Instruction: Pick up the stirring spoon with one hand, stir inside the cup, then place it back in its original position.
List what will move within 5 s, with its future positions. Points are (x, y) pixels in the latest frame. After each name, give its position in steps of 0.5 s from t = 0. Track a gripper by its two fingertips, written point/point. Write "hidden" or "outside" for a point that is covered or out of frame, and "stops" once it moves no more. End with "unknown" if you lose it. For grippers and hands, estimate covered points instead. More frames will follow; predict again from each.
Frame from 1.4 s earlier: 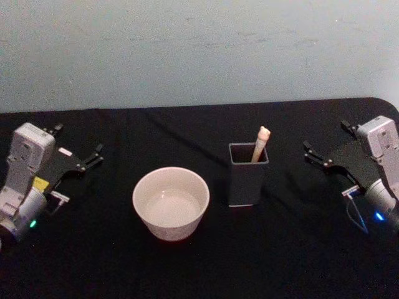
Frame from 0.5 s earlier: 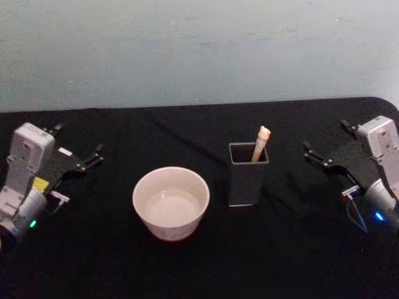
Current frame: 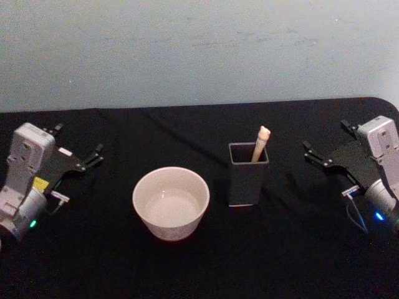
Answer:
robot's right gripper: (308, 144)/(344, 125) (308, 144)/(344, 125) (308, 145)/(344, 125) (303, 144)/(338, 124) (277, 142)/(309, 124) (255, 141)/(284, 124) (246, 142)/(275, 125) (244, 143)/(273, 126) (248, 139)/(269, 127) (256, 136)/(263, 132) (256, 132)/(262, 128)

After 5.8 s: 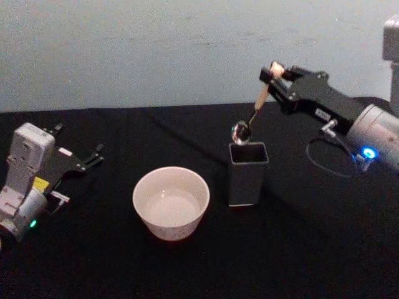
metal spoon with beige handle: (257, 105) (228, 126) (200, 147) (188, 158) (181, 165) (173, 173) (170, 179) (168, 186) (171, 183) (178, 176) (184, 184)
robot's right gripper: (266, 73)/(273, 68) (240, 69)/(247, 63) (197, 117)/(203, 110) (181, 143)/(186, 135) (166, 152)/(171, 144) (168, 154)/(173, 146) (183, 158)/(188, 149) (166, 176)/(171, 167) (165, 156)/(170, 148) (172, 155)/(178, 147) (182, 160)/(187, 152)

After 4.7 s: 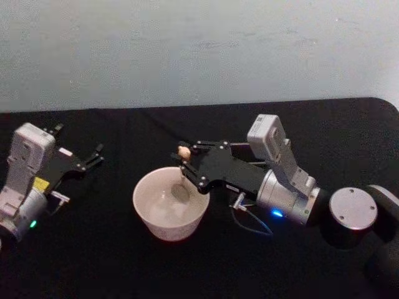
metal spoon with beige handle: (181, 176) (185, 189) (168, 197) (175, 187) (182, 177) (181, 184) (174, 194) (168, 181) (177, 173) (179, 173) (171, 181)
robot's right gripper: (176, 155)/(181, 147) (180, 169)/(185, 160) (162, 176)/(167, 168) (165, 159)/(171, 151) (173, 155)/(179, 147) (186, 160)/(192, 152) (167, 178)/(172, 169) (164, 158)/(169, 150) (171, 152)/(176, 145) (179, 151)/(185, 143) (179, 172)/(185, 163)

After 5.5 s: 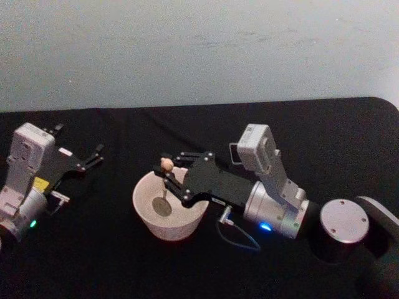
metal spoon with beige handle: (163, 188) (170, 180) (176, 171) (178, 152) (194, 122) (236, 93) (254, 116) (256, 130) (250, 147) (247, 158) (248, 161)
robot's right gripper: (158, 167)/(164, 158) (169, 150)/(175, 142) (171, 149)/(177, 142) (171, 137)/(177, 130) (192, 97)/(199, 88) (240, 66)/(248, 58) (256, 89)/(264, 82) (257, 104)/(265, 97) (250, 120)/(257, 115) (249, 132)/(256, 128) (251, 133)/(258, 129)

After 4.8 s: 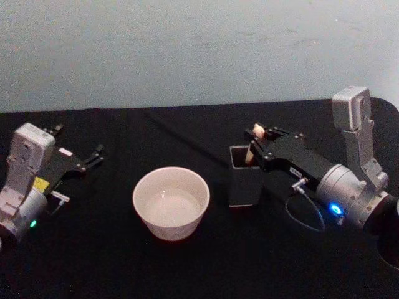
robot's right gripper: (250, 133)/(257, 128) (251, 135)/(258, 130) (251, 135)/(258, 131) (243, 138)/(263, 127) (238, 142)/(270, 124) (268, 73)/(307, 58) (280, 128)/(316, 115) (275, 149)/(310, 135) stops

